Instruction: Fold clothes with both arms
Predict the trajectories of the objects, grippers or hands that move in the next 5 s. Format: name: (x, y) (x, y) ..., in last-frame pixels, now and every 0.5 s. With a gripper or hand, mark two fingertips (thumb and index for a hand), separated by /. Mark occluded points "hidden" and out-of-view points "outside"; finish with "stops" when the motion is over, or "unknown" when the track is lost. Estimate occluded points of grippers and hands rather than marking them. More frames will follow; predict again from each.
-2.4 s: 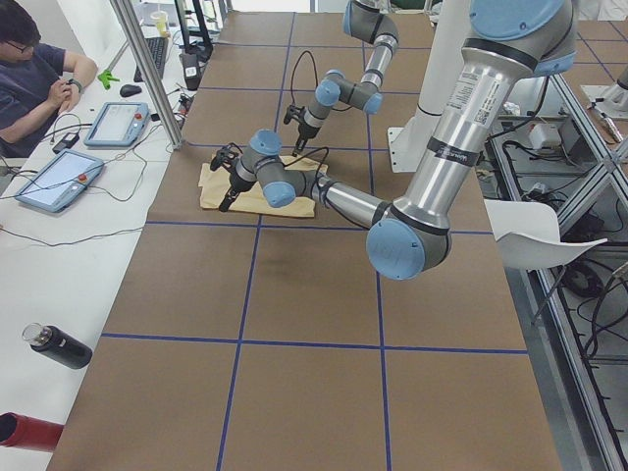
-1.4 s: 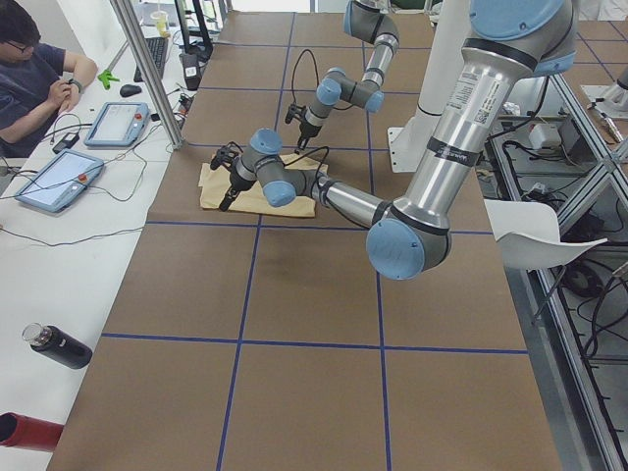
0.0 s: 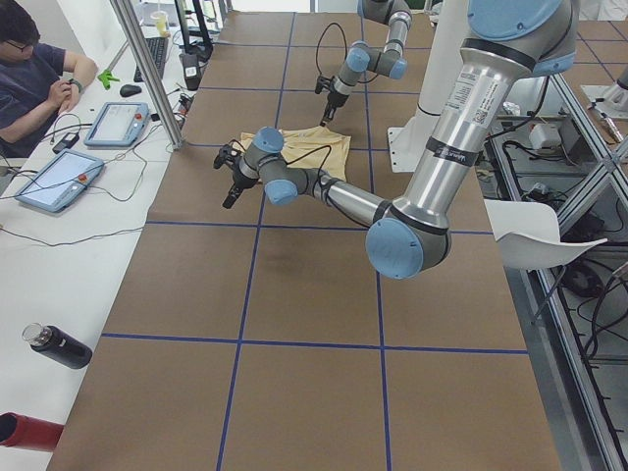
hand in image (no watch) on the left: (68, 84)/(72, 89) (68, 85)/(72, 89) (68, 85)/(72, 89) (66, 85)/(70, 89) (65, 85)/(70, 89) (65, 84)/(70, 88) (68, 86)/(73, 90) (72, 90)/(77, 94) (76, 97)/(81, 102) stops
hand in image (with wristwatch) on the right: (65, 99)/(59, 111) (65, 99)/(59, 111) (65, 99)/(59, 111) (64, 100)/(58, 112) (64, 100)/(58, 113) (64, 100)/(58, 113) (65, 100)/(59, 112) (70, 101)/(67, 112) (79, 102)/(81, 111) (83, 101)/(89, 108) (84, 98)/(91, 104)
robot's left gripper: (226, 207)/(237, 189) (227, 206)/(238, 188) (227, 205)/(239, 187) (228, 205)/(239, 187) (227, 205)/(239, 188) (227, 206)/(239, 188) (227, 207)/(239, 189) (228, 207)/(239, 189) (228, 207)/(239, 189) (228, 206)/(239, 188) (235, 197)/(245, 178)
robot's right gripper: (322, 125)/(322, 125) (315, 129)/(316, 123) (298, 142)/(301, 127) (299, 147)/(301, 130) (300, 151)/(302, 133) (302, 150)/(301, 132) (303, 149)/(301, 131) (301, 144)/(300, 133) (303, 128)/(301, 119) (302, 117)/(301, 109) (305, 112)/(302, 98)

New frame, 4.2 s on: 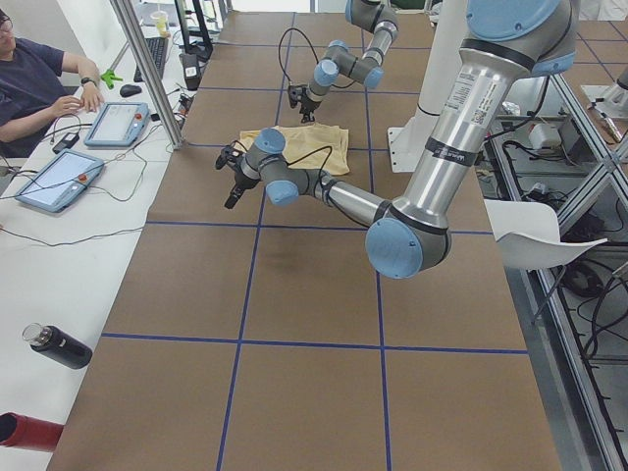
hand in image (with wristwatch) on the right: (82, 102)/(87, 111) (84, 100)/(89, 106) (85, 97)/(91, 102) (87, 94)/(95, 97) (91, 91)/(100, 92) (93, 90)/(103, 91) (93, 94)/(104, 96) (92, 99)/(104, 101) stops
robot's left gripper: (228, 207)/(239, 189) (228, 205)/(239, 187) (249, 189)/(257, 169) (298, 166)/(300, 146) (338, 166)/(336, 147) (344, 173)/(342, 159) (344, 175)/(342, 164) (343, 175)/(341, 166) (342, 169)/(342, 168) stops
robot's right gripper: (303, 122)/(302, 113) (301, 116)/(299, 107) (310, 104)/(308, 90) (318, 98)/(316, 87) (318, 99)/(317, 89) (319, 100)/(318, 89) (319, 101)/(318, 90) (320, 102)/(319, 90) (321, 104)/(321, 93) (327, 115)/(330, 106) (327, 124)/(330, 117)

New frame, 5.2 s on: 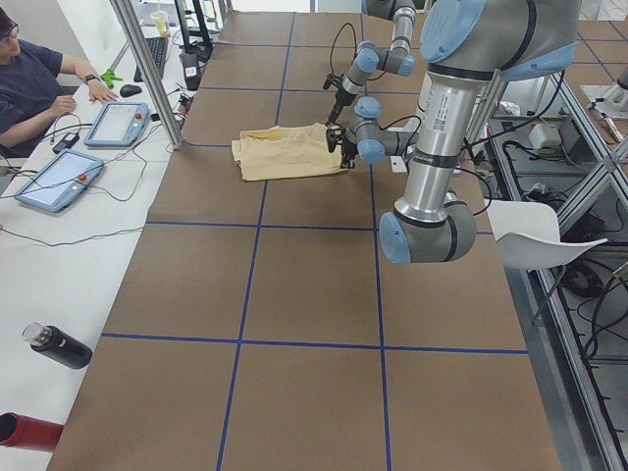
pale yellow shirt: (292, 152) (292, 152) (293, 152) (293, 151) (301, 149) (318, 146) (333, 142) (327, 145) (322, 147) stops
robot's left gripper: (342, 168)/(342, 167) (342, 168)/(342, 167) (342, 168)/(342, 167) (342, 168)/(342, 167) (346, 152)/(346, 152) (375, 124)/(375, 123) (367, 135)/(367, 135) (334, 146)/(334, 146) (314, 154)/(314, 154) (302, 159)/(302, 159) (285, 163)/(289, 150)
robot's right gripper: (327, 126)/(331, 119) (330, 130)/(332, 125) (332, 130)/(333, 129) (334, 129)/(334, 129) (338, 120)/(338, 120) (370, 97)/(370, 97) (349, 99)/(349, 99) (321, 108)/(321, 108) (311, 112)/(311, 112) (303, 117)/(303, 116) (299, 113)/(301, 105)

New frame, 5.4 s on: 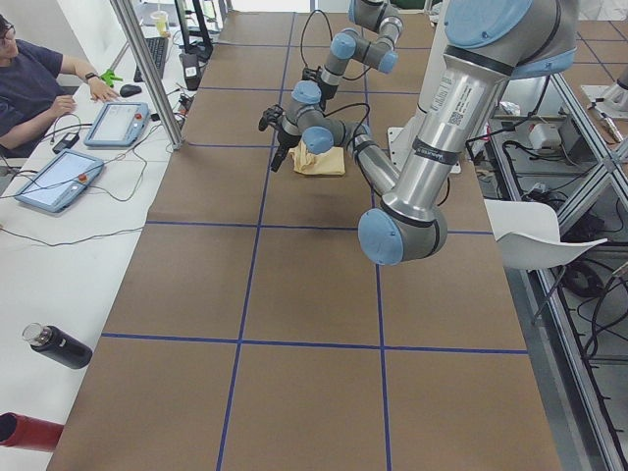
hand in image (no watch) on the left: (72, 100)/(77, 105) (72, 100)/(77, 105) (72, 100)/(77, 105) (72, 100)/(77, 105) (72, 100)/(77, 105) (72, 100)/(77, 105) (72, 100)/(77, 105) (72, 100)/(77, 105) (49, 82)/(53, 83) (14, 54)/(18, 50) (24, 46)/(30, 41)
robot's left gripper: (274, 170)/(283, 154) (273, 172)/(282, 156) (273, 172)/(283, 156) (273, 172)/(282, 156) (273, 171)/(282, 155) (274, 169)/(283, 152) (287, 166)/(297, 149) (280, 183)/(295, 166) (276, 217)/(288, 197) (257, 273)/(275, 249) (268, 323)/(287, 291)
robot's right gripper: (314, 125)/(315, 112) (321, 144)/(321, 128) (321, 147)/(320, 131) (309, 142)/(309, 127) (276, 132)/(276, 117) (268, 128)/(268, 113) (276, 84)/(276, 70) (287, 37)/(283, 25) (308, 12)/(304, 1) (325, 5)/outside (323, 8)/outside

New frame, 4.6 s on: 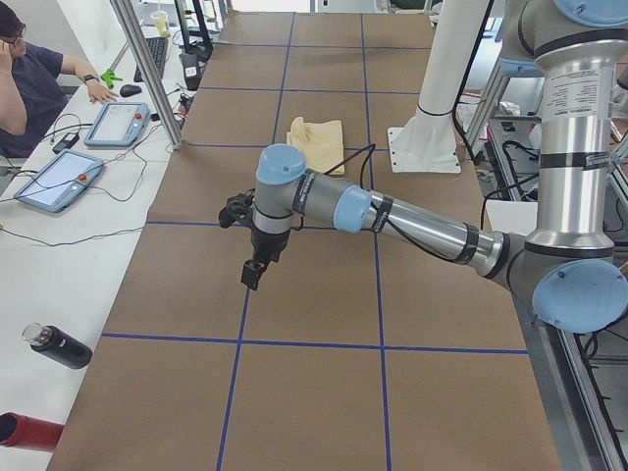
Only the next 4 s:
hand in image (no watch) on the left: (7, 48)/(11, 42) (29, 45)/(35, 41) (48, 41)/(56, 38) (42, 32)/(51, 28) (42, 30)/(50, 26) (60, 57)/(67, 57) (78, 83)/(84, 87) (87, 85)/(94, 92) (90, 85)/(97, 92)
hand in image (with wristwatch) on the right: (91, 100)/(103, 103) (91, 100)/(103, 103) (91, 100)/(103, 102) (91, 100)/(102, 103) (90, 100)/(102, 103) (90, 100)/(102, 103) (89, 99)/(102, 103) (84, 87)/(86, 95) (82, 83)/(81, 92)
robot's left gripper: (253, 291)/(273, 265) (276, 326)/(294, 294) (289, 337)/(305, 304) (295, 339)/(311, 306) (296, 339)/(312, 306) (296, 339)/(312, 306) (297, 341)/(312, 307) (303, 345)/(318, 311) (307, 348)/(322, 314)

